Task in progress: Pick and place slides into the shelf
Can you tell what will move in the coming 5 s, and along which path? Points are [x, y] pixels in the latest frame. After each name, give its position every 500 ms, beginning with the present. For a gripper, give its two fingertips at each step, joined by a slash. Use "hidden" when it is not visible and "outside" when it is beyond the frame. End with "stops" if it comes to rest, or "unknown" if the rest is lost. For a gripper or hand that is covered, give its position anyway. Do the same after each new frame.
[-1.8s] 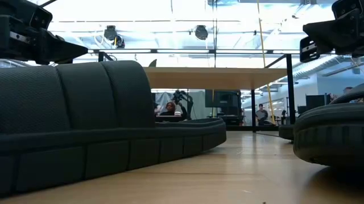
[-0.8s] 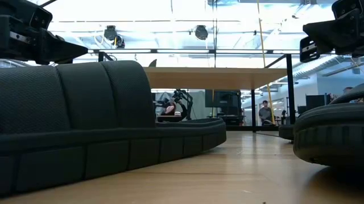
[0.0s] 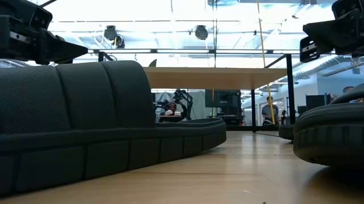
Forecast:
robot's left gripper: [87, 51]/[86, 50] [87, 51]/[86, 50] [87, 51]/[86, 50] [87, 49]/[86, 49] [87, 40]/[87, 40] [87, 36]/[87, 36] [88, 37]/[87, 37] [90, 44]/[90, 44] stops
robot's right gripper: [307, 28]/[307, 28] [307, 28]/[307, 28] [307, 28]/[307, 28] [307, 27]/[307, 27] [307, 28]/[307, 28] [298, 13]/[298, 13] [312, 27]/[311, 28] [348, 39]/[336, 61] [344, 66]/[337, 90] [352, 85]/[345, 110] [353, 99]/[346, 121]

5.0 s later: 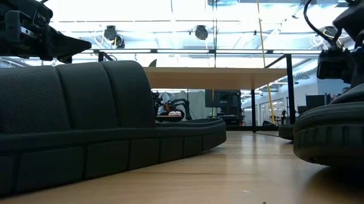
black slide sandal: [324, 124] [324, 124] [324, 120] [325, 110] [333, 80] [340, 58] [338, 42] [318, 14] hidden hidden hidden
robot's right gripper: [353, 99]/[346, 121] [345, 111]/[337, 130] [339, 116]/[335, 124] [344, 99]/[344, 100] [349, 63]/[349, 63] [363, 47]/[362, 47] [363, 36]/[363, 36] outside outside outside [242, 13]/[242, 13]

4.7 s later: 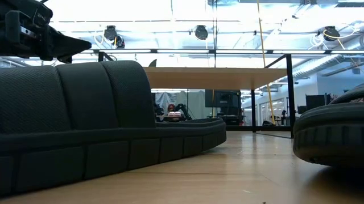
black slide sandal: hidden [231, 25] [239, 29] [240, 44] [236, 52] [231, 56] [229, 59] [228, 61] [228, 61] [231, 62] [231, 62]
robot's left gripper: [90, 45]/[90, 45] [90, 53]/[89, 53] [90, 55]/[89, 55] [90, 50]/[90, 50] [90, 50]/[90, 50] [90, 50]/[90, 50] [90, 52]/[90, 51] stops
robot's right gripper: outside [239, 23]/[239, 23] [247, 13]/[247, 13] [253, 33]/[253, 34] [243, 45]/[243, 45] [239, 53]/[235, 57] [231, 57]/[226, 62] [234, 56]/[228, 61] [235, 59]/[226, 66] [229, 45]/[222, 51] [238, 10]/[232, 15]

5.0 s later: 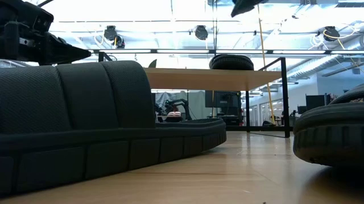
black slide sandal: [231, 62] [231, 62] [231, 62] [231, 62] [231, 62] [234, 62] [237, 61] stops
wooden shelf with black frame: [193, 89] [193, 89] [193, 89] [193, 89] [193, 89] [195, 89] [198, 88] stops
robot's left gripper: [90, 54]/[90, 54] [92, 56]/[92, 55] [96, 67]/[96, 67] [100, 75]/[101, 75] [109, 67]/[109, 67] [121, 72]/[121, 72] [127, 73]/[127, 73] [127, 73]/[127, 72] [127, 74]/[127, 74] [127, 70]/[127, 70] [122, 68]/[122, 68]
robot's right gripper: [238, 10]/[232, 15] [262, 36]/[262, 36] [275, 65]/[275, 65] [271, 82]/[271, 82] [269, 78]/[269, 78] [271, 78]/[271, 78] [277, 77]/[277, 77] [279, 78]/[279, 78] [279, 78]/[279, 78] [282, 79]/[282, 79] [282, 81]/[282, 81]

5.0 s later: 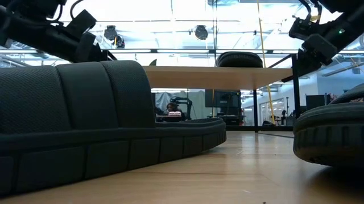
robot's left gripper: [122, 68]/[122, 68] [120, 69]/[120, 69] [118, 73]/[118, 73] [109, 71]/[109, 71] [102, 42]/[102, 42] [145, 10]/[145, 10] [200, 22]/[200, 22] [211, 39]/[211, 39] [213, 59]/[213, 59] [217, 58]/[217, 58] [225, 60]/[225, 60]
robot's right gripper: [282, 81]/[282, 81] [281, 79]/[281, 79] [282, 77]/[282, 77] [283, 77]/[283, 77] [284, 72]/[284, 72] [276, 48]/[276, 48] [268, 40]/[268, 40] [276, 57]/[276, 57] [275, 61]/[275, 61] stops

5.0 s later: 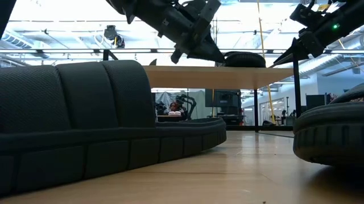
robot's left gripper: [225, 60]/[225, 60] [227, 22]/[227, 22] outside [118, 15]/[118, 15] [92, 20]/[92, 20] [35, 63]/[27, 53] outside outside outside outside outside
robot's right gripper: [274, 64]/[274, 64] [274, 64]/[274, 64] [271, 61]/[271, 61] [267, 51]/[267, 51] [268, 49]/[268, 49] stops

